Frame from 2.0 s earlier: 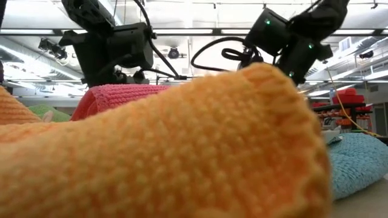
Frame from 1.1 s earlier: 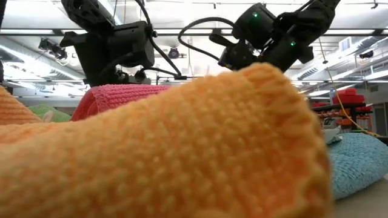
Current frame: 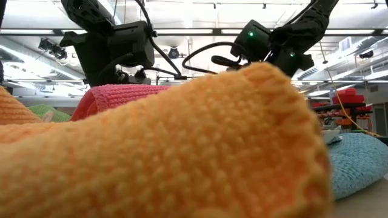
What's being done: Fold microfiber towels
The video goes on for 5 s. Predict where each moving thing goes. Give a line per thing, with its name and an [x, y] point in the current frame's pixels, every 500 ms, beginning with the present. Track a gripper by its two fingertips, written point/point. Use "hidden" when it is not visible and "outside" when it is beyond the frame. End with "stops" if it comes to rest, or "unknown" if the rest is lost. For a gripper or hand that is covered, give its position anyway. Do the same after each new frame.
robot's left gripper: [125, 133]/[120, 147] [126, 133]/[121, 147] [126, 133]/[121, 147] [126, 133]/[121, 147] [126, 133]/[121, 147] [126, 133]/[121, 147] [126, 133]/[121, 147] [124, 133]/[118, 147] [120, 135]/[108, 151] [115, 137]/[101, 153] [125, 132]/[119, 145]
robot's right gripper: [231, 140]/[229, 138] [188, 91]/[188, 91] [178, 118]/[175, 117] [205, 128]/[198, 122] [207, 140]/[199, 130] [206, 143]/[199, 132] [202, 132]/[201, 129] [207, 118]/[207, 116] [221, 126]/[221, 125] [228, 136]/[229, 131] [206, 102]/[205, 103]

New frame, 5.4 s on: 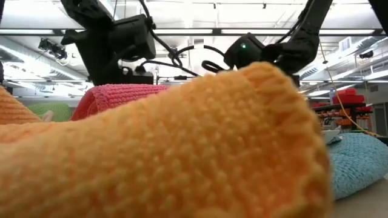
robot's left gripper: [131, 126]/[131, 139] [135, 124]/[132, 133] [145, 120]/[145, 128] [144, 123]/[144, 138] [137, 127]/[132, 149] [135, 121]/[130, 139] [144, 128]/[143, 145] [139, 135]/[137, 147] [134, 139]/[133, 139] [132, 125]/[131, 126] [120, 122]/[119, 123]
robot's right gripper: [206, 145]/[206, 143] [214, 140]/[217, 137] [210, 108]/[213, 108] [210, 105]/[213, 104] [210, 105]/[213, 104] [210, 105]/[213, 104] [210, 105]/[213, 104] [210, 105]/[213, 104] [210, 105]/[213, 104] [212, 107]/[213, 106] [226, 117]/[223, 118]

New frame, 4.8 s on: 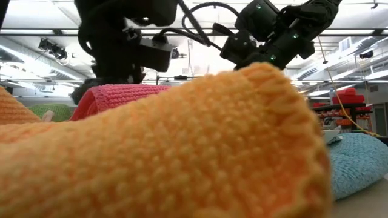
robot's left gripper: [132, 120]/[131, 120] [115, 120]/[114, 121] [117, 126]/[116, 127] [120, 123]/[113, 131] [110, 139]/[105, 147] [112, 139]/[107, 148] [115, 139]/[111, 149] [118, 141]/[114, 149] [116, 141]/[112, 149] stops
robot's right gripper: [217, 109]/[215, 110] [231, 122]/[227, 121] [244, 131]/[239, 130] [245, 132]/[239, 130] [254, 138]/[248, 134] [242, 124]/[235, 121] [239, 144]/[237, 139] [265, 128]/[263, 122] [258, 148]/[257, 142] [245, 147]/[246, 146] [227, 132]/[227, 133]

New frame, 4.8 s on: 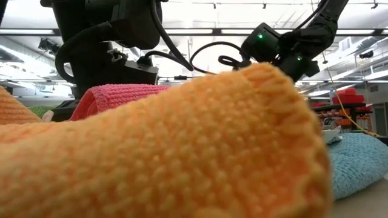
robot's right gripper: [229, 134]/[229, 136] [221, 127]/[221, 127] [209, 130]/[209, 130] [205, 120]/[205, 120] [217, 136]/[214, 132] [220, 136]/[219, 129] [216, 131]/[215, 124] [211, 135]/[210, 129] [207, 131]/[205, 126] [206, 130]/[204, 124] [206, 129]/[205, 127]

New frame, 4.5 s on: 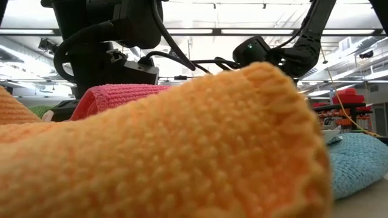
robot's left gripper: [117, 142]/[113, 149] [118, 142]/[113, 149] [118, 143]/[114, 150] [120, 139]/[114, 146] [128, 132]/[122, 139] [132, 132]/[126, 139] stops
robot's right gripper: [206, 130]/[204, 124] [206, 129]/[205, 127] [209, 123]/[208, 122] [244, 136]/[242, 135] [263, 146]/[261, 145] [272, 138]/[266, 135] [238, 128]/[234, 124] [243, 147]/[237, 143] [249, 141]/[243, 136] [258, 143]/[252, 136] [254, 141]/[250, 135]

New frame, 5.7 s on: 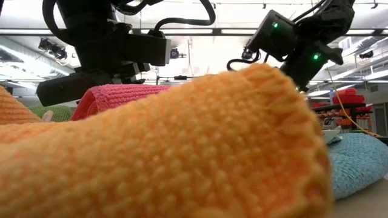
robot's left gripper: [133, 132]/[127, 139] [136, 124]/[131, 131] [138, 125]/[133, 131] [138, 125]/[133, 131] [138, 125]/[133, 131] [138, 125]/[133, 131] [138, 125]/[133, 131] [138, 125]/[133, 131] [136, 125]/[131, 131] [136, 125]/[131, 131] [133, 125]/[127, 131]
robot's right gripper: [247, 132]/[246, 130] [263, 126]/[261, 124] [253, 136]/[249, 130] [254, 140]/[251, 134] [252, 141]/[251, 137] [247, 137]/[246, 136] [247, 138]/[246, 138] [238, 129]/[237, 131] [234, 127]/[234, 129] [240, 122]/[240, 122] [260, 131]/[260, 131]

